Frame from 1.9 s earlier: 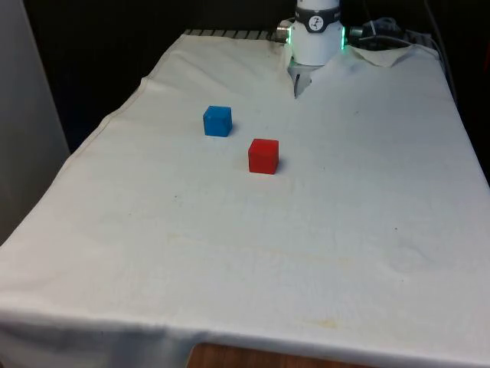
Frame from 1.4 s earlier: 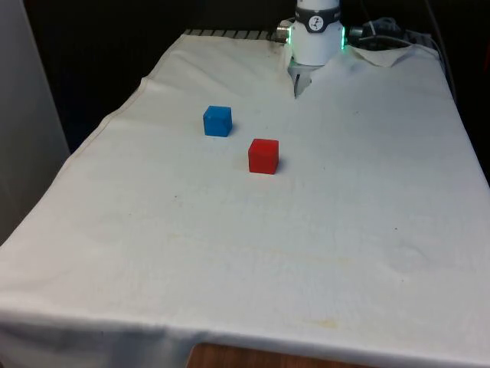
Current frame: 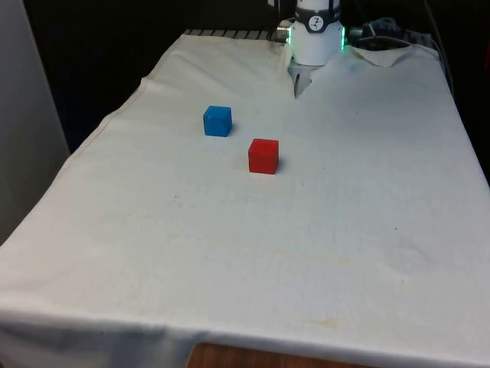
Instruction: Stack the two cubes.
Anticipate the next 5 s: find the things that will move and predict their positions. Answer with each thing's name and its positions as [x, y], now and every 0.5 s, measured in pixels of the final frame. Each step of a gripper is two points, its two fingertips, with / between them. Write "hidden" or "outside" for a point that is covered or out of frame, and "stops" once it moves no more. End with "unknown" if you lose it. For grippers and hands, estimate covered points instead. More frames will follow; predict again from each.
black two-finger gripper: [278, 17]/[331, 16] [269, 32]/[321, 30] [256, 43]/[306, 43] [242, 55]/[290, 56] [230, 64]/[276, 66] [224, 76]/[269, 79] [219, 83]/[263, 88] [215, 88]/[258, 93] [210, 91]/[252, 98] [204, 94]/[245, 102] [200, 100]/[240, 108]

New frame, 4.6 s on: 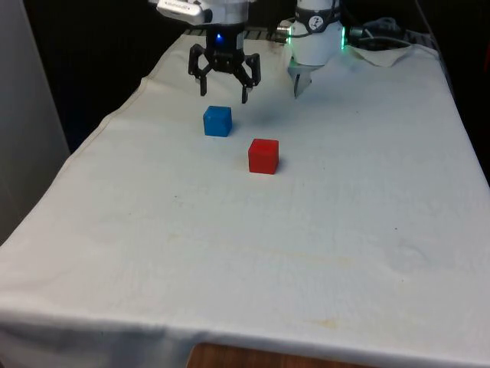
blue cube: [217, 121] [217, 121] [217, 121] [217, 121] [214, 121] [212, 120] [212, 114] [211, 106] [211, 100] [214, 93] [222, 93]
black two-finger gripper: [203, 95]/[244, 103] [199, 101]/[239, 110] [195, 107]/[235, 117] [193, 111]/[234, 121] [199, 115]/[227, 122] [200, 114]/[225, 121] [199, 107]/[225, 114] [198, 98]/[225, 105] [197, 90]/[226, 97] [200, 83]/[230, 92] [208, 83]/[239, 92]

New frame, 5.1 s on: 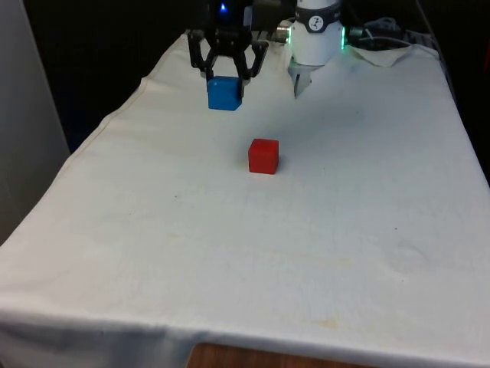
blue cube: [224, 94] [234, 98] [243, 98] [253, 108] [263, 117] [273, 127] [271, 129] [270, 132] stops
black two-finger gripper: [210, 84]/[241, 93] [219, 91]/[250, 97] [227, 92]/[260, 97] [237, 103]/[269, 109] [247, 114]/[278, 120] [257, 126]/[288, 131] [256, 129]/[286, 134] [254, 132]/[285, 137] [253, 134]/[283, 140] [250, 133]/[287, 139] [244, 129]/[294, 137]

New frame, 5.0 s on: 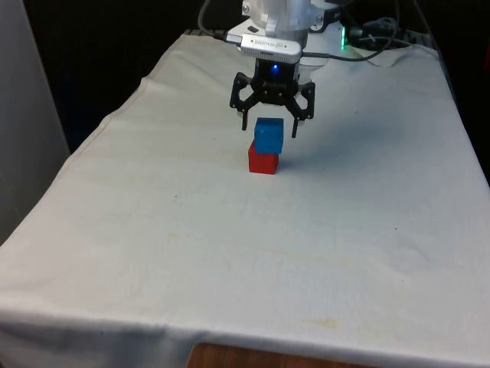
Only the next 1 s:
black two-finger gripper: [244, 129]/[294, 137] [243, 120]/[293, 128] [242, 101]/[294, 109]

